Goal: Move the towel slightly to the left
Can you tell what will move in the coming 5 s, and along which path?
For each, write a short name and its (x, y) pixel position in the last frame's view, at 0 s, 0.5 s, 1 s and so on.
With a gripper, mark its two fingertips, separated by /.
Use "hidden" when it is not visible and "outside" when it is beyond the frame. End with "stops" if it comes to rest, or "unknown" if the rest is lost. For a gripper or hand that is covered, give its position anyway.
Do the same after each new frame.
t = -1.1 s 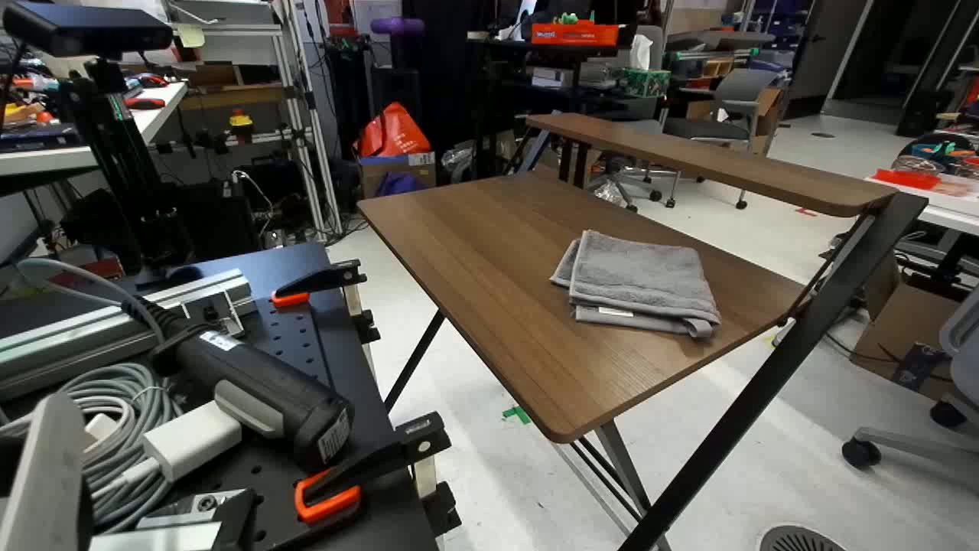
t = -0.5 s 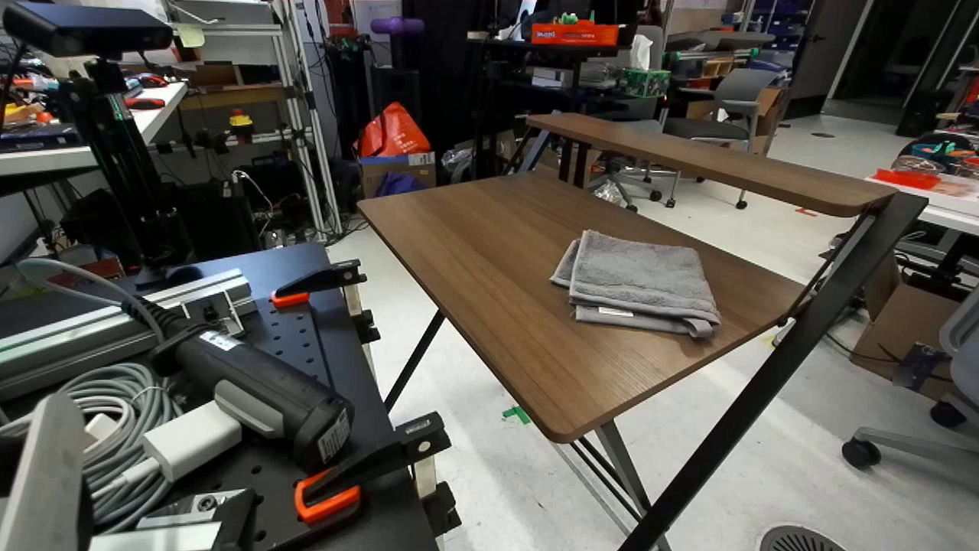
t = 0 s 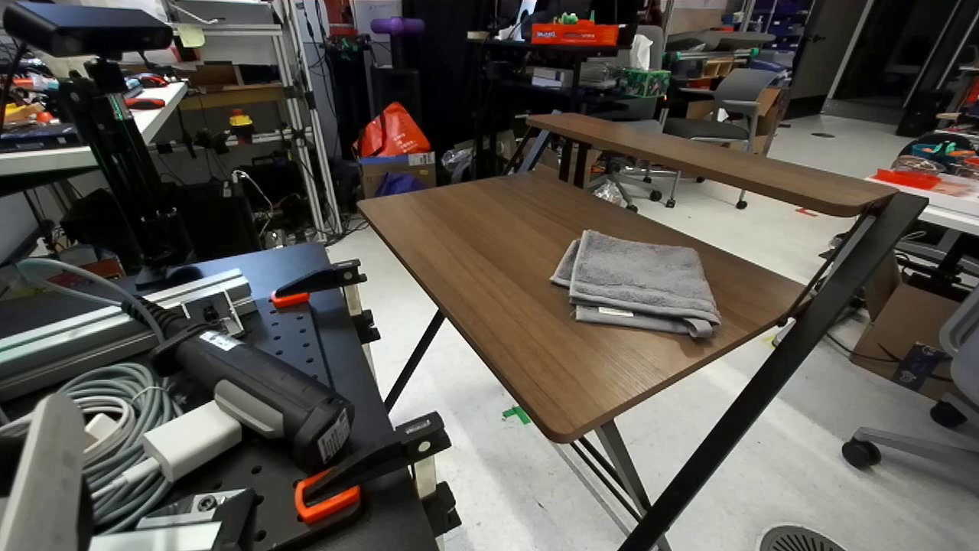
folded gray towel: (636, 283) (636, 283) (636, 283) (636, 283) (636, 283) (636, 283) (636, 283) (636, 283) (636, 283) (607, 268) (576, 255)
gripper: outside outside (581, 52)/(559, 25) (658, 152)/(640, 114) (665, 201)/(650, 161) (671, 211)/(654, 172) (659, 234)/(638, 197) (653, 272)/(633, 234) (668, 295)/(647, 257) (642, 301)/(621, 265) (589, 277)/(568, 248)

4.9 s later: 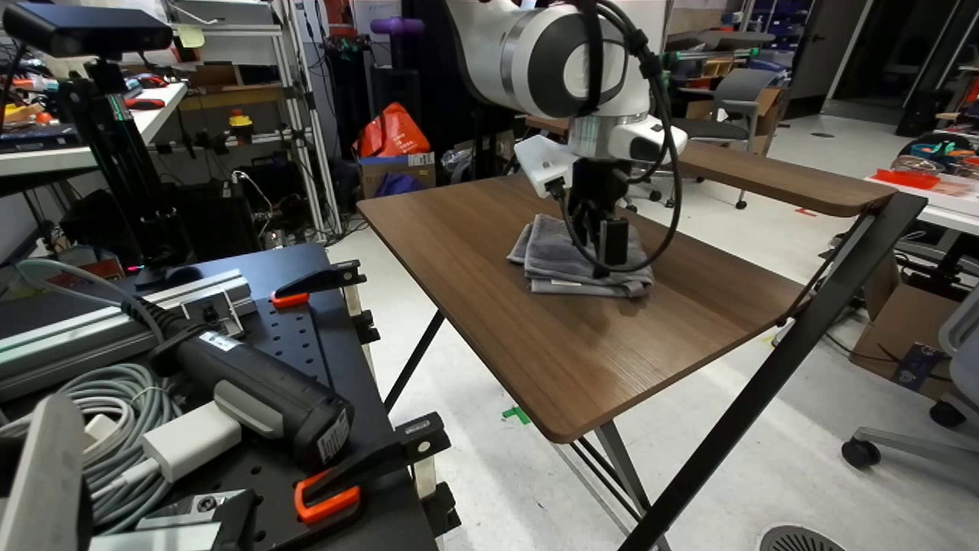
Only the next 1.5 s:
folded gray towel: (581, 256) (545, 248) (508, 241) (474, 234)
gripper: (598, 280)/(577, 250) (529, 270)/(508, 244) (490, 262)/(466, 239) (510, 218)/(482, 198)

